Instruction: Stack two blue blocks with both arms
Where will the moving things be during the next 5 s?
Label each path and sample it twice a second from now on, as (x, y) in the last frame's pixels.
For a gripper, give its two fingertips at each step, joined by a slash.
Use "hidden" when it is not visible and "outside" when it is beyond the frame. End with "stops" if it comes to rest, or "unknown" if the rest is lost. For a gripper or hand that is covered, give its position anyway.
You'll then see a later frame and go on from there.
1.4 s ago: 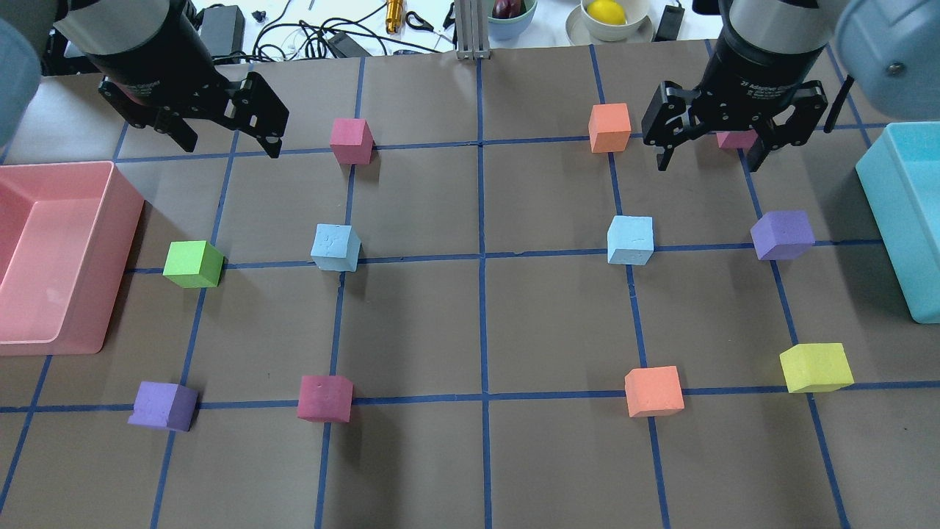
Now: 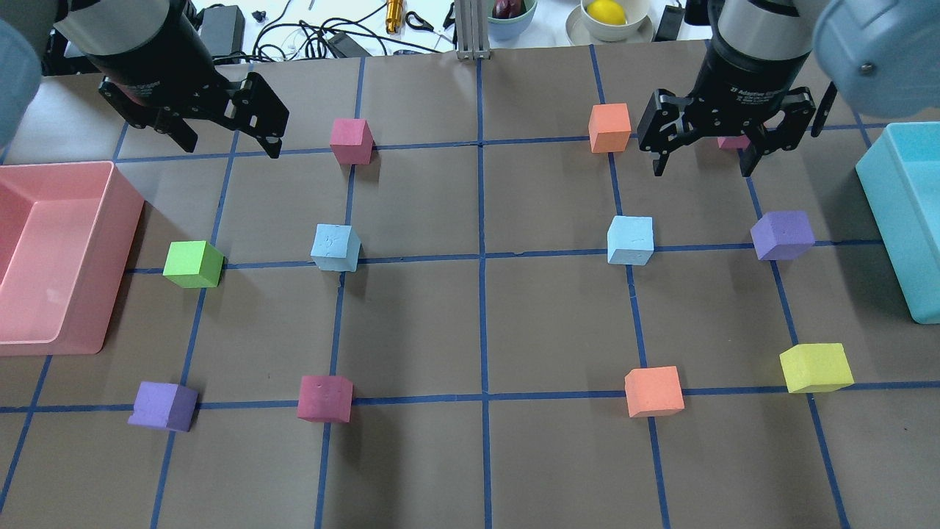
light blue block: (336, 247) (336, 247) (336, 247) (336, 247) (336, 247) (336, 247) (336, 247) (336, 247) (333, 248) (332, 241) (357, 223)
light blue block: (630, 240) (630, 240) (630, 240) (630, 240) (632, 228) (593, 185) (513, 175) (483, 194) (479, 206) stops
robot's left gripper: (199, 147)/(276, 152) (199, 148)/(276, 152) (203, 151)/(279, 156) (242, 180)/(308, 184) (282, 215)/(337, 220) (301, 228)/(352, 232) (303, 239)/(352, 244) (306, 243)/(354, 247) (317, 247)/(350, 249) (318, 240)/(347, 242) (330, 226)/(359, 227)
robot's right gripper: (660, 170)/(739, 170) (628, 173)/(692, 173) (611, 208)/(667, 209) (607, 231)/(660, 233) (616, 220)/(649, 221) (582, 176)/(616, 175) (501, 168)/(532, 167) (470, 188)/(499, 188) (469, 200)/(498, 199) (463, 196)/(503, 195) (480, 162)/(531, 164)

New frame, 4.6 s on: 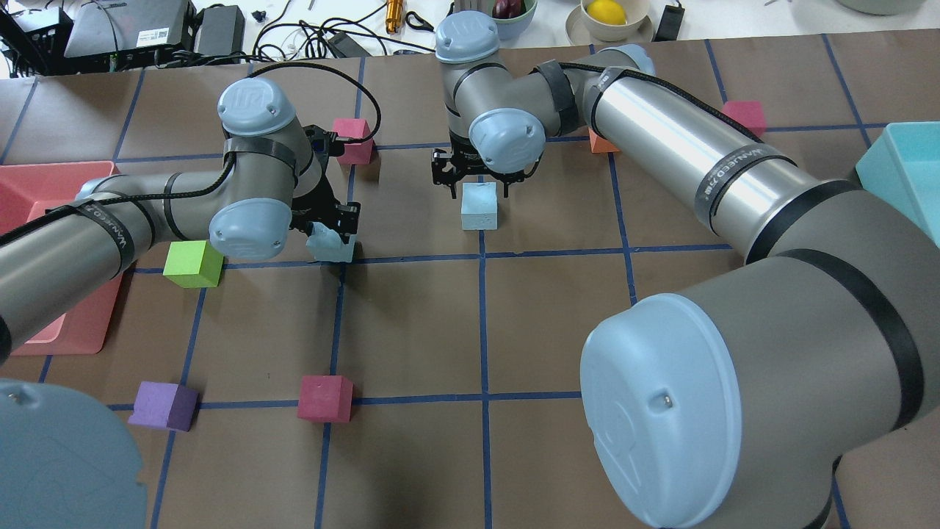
light blue block: (332, 240) (361, 220) (400, 199) (446, 178) (466, 178) (472, 182) (475, 184) stops
robot's left gripper: (318, 238)/(347, 240) (336, 223)/(363, 223) (384, 193)/(412, 191) (432, 175)/(460, 172) (451, 176)/(478, 173) (463, 184)/(490, 182) (464, 185)/(491, 183) (465, 186)/(492, 184) (456, 189)/(497, 186) (444, 173)/(498, 167) (367, 141)/(429, 140)
robot's right gripper: (461, 193)/(505, 193) (490, 153)/(542, 156) (569, 125)/(631, 129) (647, 151)/(720, 159) (656, 157)/(733, 166) (660, 161)/(739, 167) (662, 172)/(742, 178) stops

